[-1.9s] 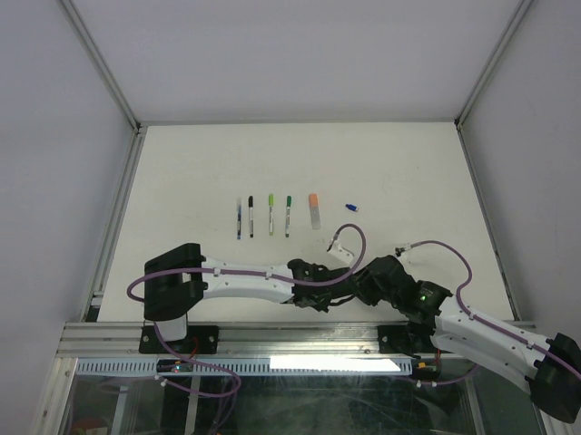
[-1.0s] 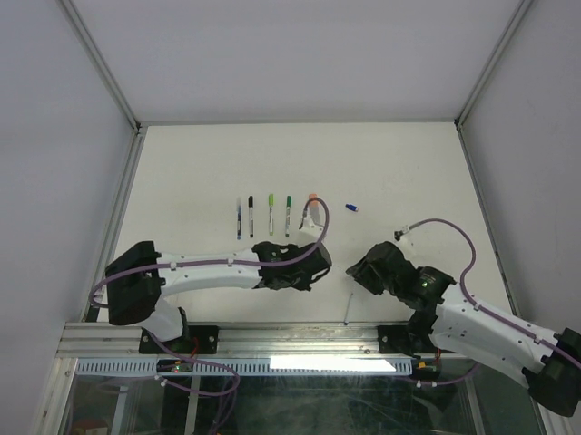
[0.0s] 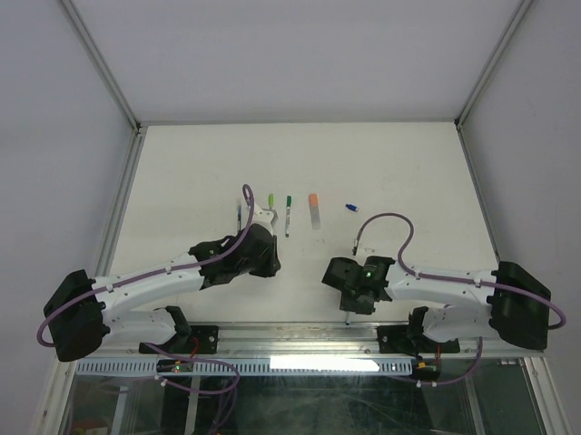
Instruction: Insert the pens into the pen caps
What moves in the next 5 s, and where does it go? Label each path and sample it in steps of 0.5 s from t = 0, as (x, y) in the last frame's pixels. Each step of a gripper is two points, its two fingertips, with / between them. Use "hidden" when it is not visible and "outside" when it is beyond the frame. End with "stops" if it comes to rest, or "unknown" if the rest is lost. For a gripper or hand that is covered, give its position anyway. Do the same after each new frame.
thin white pen: (349, 308) (346, 311) (333, 321) (331, 323) (325, 305) (318, 281) (312, 269) (309, 262) (308, 261) stops
robot's left gripper: (276, 265)/(279, 266) (275, 265)/(279, 265) (274, 266)/(278, 267) (274, 266)/(278, 267) (277, 262)/(282, 263) (286, 265)/(294, 266) (294, 268)/(302, 270) (299, 272)/(305, 274) stops
robot's right gripper: (347, 309)/(356, 310) (345, 314)/(347, 314) (332, 325)/(334, 325) (332, 326)/(334, 326) (324, 317)/(325, 317) (315, 283)/(315, 283) (306, 269)/(306, 269) (302, 266)/(303, 266) (300, 261)/(305, 265) (306, 253)/(311, 258) (307, 256)/(307, 256)

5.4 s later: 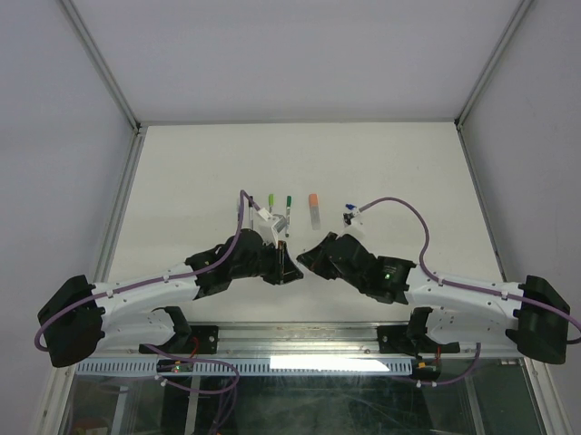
thin white pen: (300, 259) (293, 256) (281, 250) (273, 244) (268, 240) (266, 238) (264, 238) (264, 238) stops
blue pen cap: (351, 208) hidden hidden hidden (351, 208) (351, 208) hidden (345, 218) (330, 250) (329, 278) (330, 279)
robot's left gripper: (301, 274)/(302, 274) (298, 271)/(300, 271) (283, 260)/(286, 260) (273, 252)/(276, 253) (266, 247)/(268, 248) stops
robot's right gripper: (300, 258)/(300, 258) (300, 254)/(308, 258) (322, 231)/(339, 234) (356, 201)/(373, 208) (352, 188)/(362, 203) (354, 201)/(359, 216) (354, 207)/(356, 215) (350, 217)/(352, 219) (328, 247)/(331, 247) (328, 278)/(333, 276) (325, 276)/(331, 274)

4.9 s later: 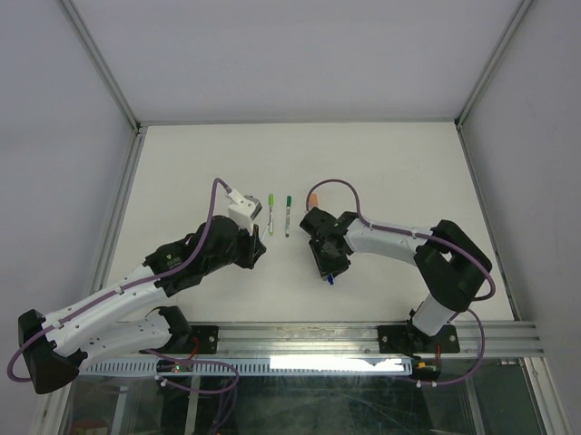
thin white pen: (263, 234) (263, 234) (259, 231) (258, 230) (268, 230) (281, 232) stops
blue pen cap: (330, 279) (330, 279) (330, 279) hidden hidden (311, 207) (299, 203) (295, 203) (295, 207) stops
robot's left gripper: (262, 246)/(264, 248) (261, 245)/(263, 247) (259, 243)/(261, 245) (256, 239)/(258, 240) (270, 239)/(272, 240) (287, 243)/(288, 245) stops
robot's right gripper: (325, 277)/(333, 275) (326, 278)/(332, 275) (329, 279)/(331, 278) (329, 264)/(331, 263) (326, 224)/(328, 224) (310, 204)/(312, 203) (294, 203)/(296, 203) (293, 203)/(294, 203) (292, 206)/(293, 206) (291, 209)/(292, 209) (290, 211)/(291, 210)

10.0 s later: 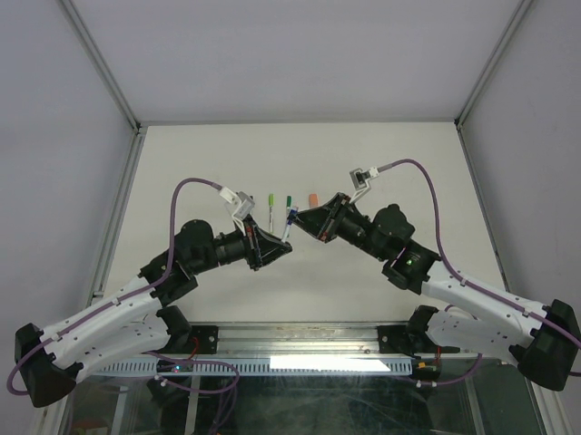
thin white pen: (287, 233) (287, 233) (282, 223) (280, 220) (280, 220) (282, 221) (285, 222) (284, 232) hidden hidden hidden
blue pen cap: (291, 216) (291, 217) (285, 207) (283, 203) (282, 204) (284, 205) (288, 207) (289, 218) hidden hidden hidden
robot's left gripper: (289, 243)/(291, 244) (290, 243)/(292, 244) (287, 238)/(289, 240) (285, 230)/(287, 232) (286, 231)/(287, 233) (287, 232)/(288, 233) (288, 228)/(290, 230) (287, 237)/(289, 239) (287, 232)/(289, 234) (282, 212)/(284, 213) (309, 218)/(312, 218)
robot's right gripper: (289, 216)/(290, 216) (289, 218)/(290, 218) (285, 217)/(287, 216) (289, 225)/(297, 222) (282, 196)/(297, 195) (279, 197)/(286, 197) (286, 196)/(286, 196) (285, 212)/(285, 212) (289, 217)/(295, 217) (325, 206)/(344, 204) (340, 251)/(363, 256)

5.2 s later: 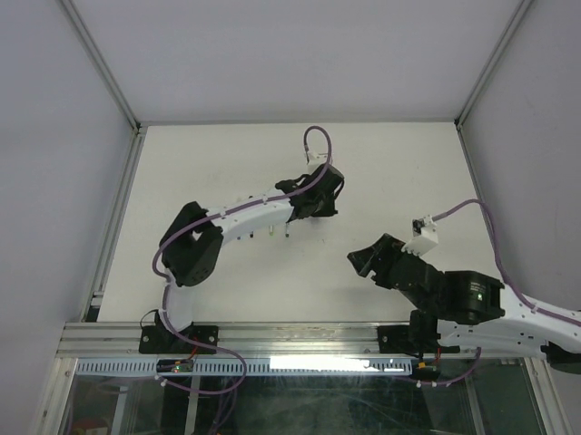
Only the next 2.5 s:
robot's left gripper: (329, 210)/(331, 210) (331, 218)/(333, 218) (330, 220)/(336, 219) (318, 204)/(331, 203) (240, 200)/(272, 198) (190, 224)/(223, 222)
robot's right gripper: (351, 254)/(370, 261) (367, 258)/(385, 267) (369, 259)/(387, 268) (354, 255)/(381, 258) (342, 223)/(375, 224) (358, 217)/(390, 214)

